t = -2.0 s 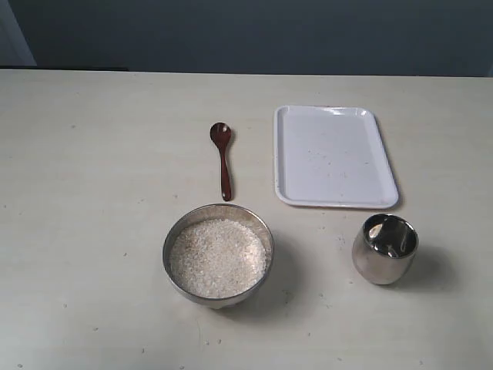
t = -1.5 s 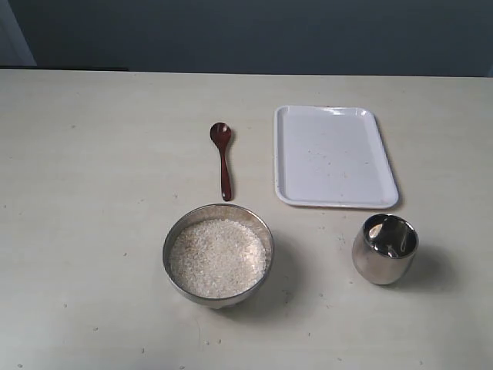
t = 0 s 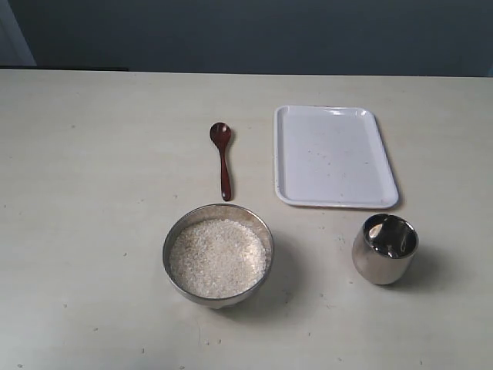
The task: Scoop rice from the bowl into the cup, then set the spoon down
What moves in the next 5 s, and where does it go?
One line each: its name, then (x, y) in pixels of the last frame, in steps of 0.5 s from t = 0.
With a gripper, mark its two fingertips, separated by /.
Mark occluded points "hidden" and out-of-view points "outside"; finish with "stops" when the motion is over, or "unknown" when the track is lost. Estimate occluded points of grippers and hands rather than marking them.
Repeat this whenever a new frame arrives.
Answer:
dark red wooden spoon: (223, 160) (223, 160) (223, 160) (223, 160) (224, 159) (230, 151) (238, 75) (268, 46) (282, 125) (265, 195) (273, 225)
robot's right gripper: outside (284, 43)/(285, 43) (251, 141)/(251, 141) (208, 155)/(240, 144) (216, 188)/(236, 180) (243, 172)/(252, 167) (257, 102)/(266, 94) (288, 79)/(299, 70) (311, 149)/(320, 138) (298, 235)/(302, 220) (308, 239)/(310, 222)

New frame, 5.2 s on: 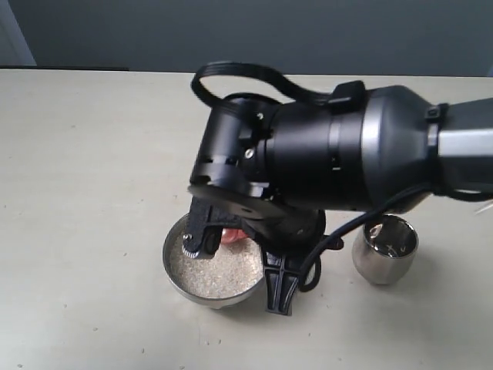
dark red wooden spoon: (276, 237) (270, 254) (269, 262) (264, 270) (258, 277) (259, 275) (260, 262) (267, 242) (283, 224) (338, 221) (425, 222)
robot's right gripper: (305, 252)/(307, 236) (300, 268)/(301, 251) (298, 282)/(299, 265) (296, 288)/(298, 271) (283, 299)/(286, 283) (288, 300)/(294, 284) (284, 297)/(291, 282) (292, 283)/(300, 269) (303, 256)/(312, 242) (371, 265)/(380, 252) (458, 262)/(470, 251)

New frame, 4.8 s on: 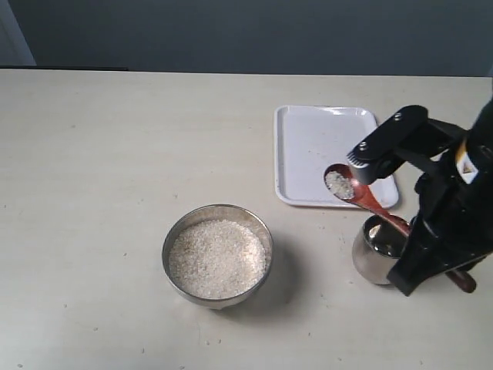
dark red wooden spoon: (398, 226) (445, 226) (461, 241) (462, 244) (465, 244) (460, 240) (454, 235) (456, 239) (454, 232) stops
robot's right gripper: (428, 268)/(439, 256) (481, 291)/(491, 279) outside outside outside outside (491, 275)/outside outside outside outside outside

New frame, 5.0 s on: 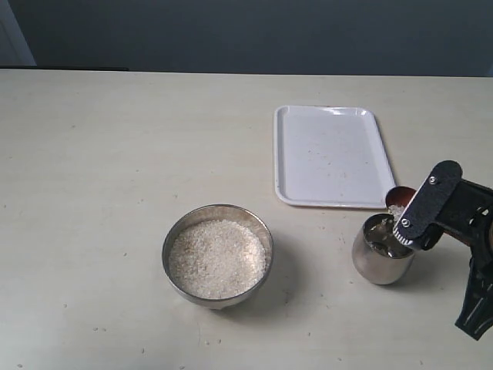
dark red wooden spoon: (454, 235) (457, 236) (456, 237) (453, 238) (453, 237) (441, 234) (438, 234) (439, 236) (442, 256) (448, 207) (413, 113)
robot's right gripper: outside outside outside outside outside outside (491, 261)/outside (491, 265)/outside (491, 292)/outside (491, 247)/outside (430, 146)/(444, 138)

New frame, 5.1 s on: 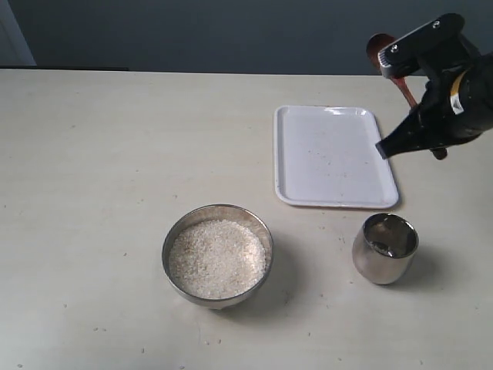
dark red wooden spoon: (406, 94) (346, 130) (339, 159) (341, 153) stops
robot's right gripper: (418, 134)/(431, 127) (355, 161)/(365, 156) (347, 186)/(357, 182) (340, 171)/(361, 163) (411, 40)/(411, 40) outside outside outside outside outside outside

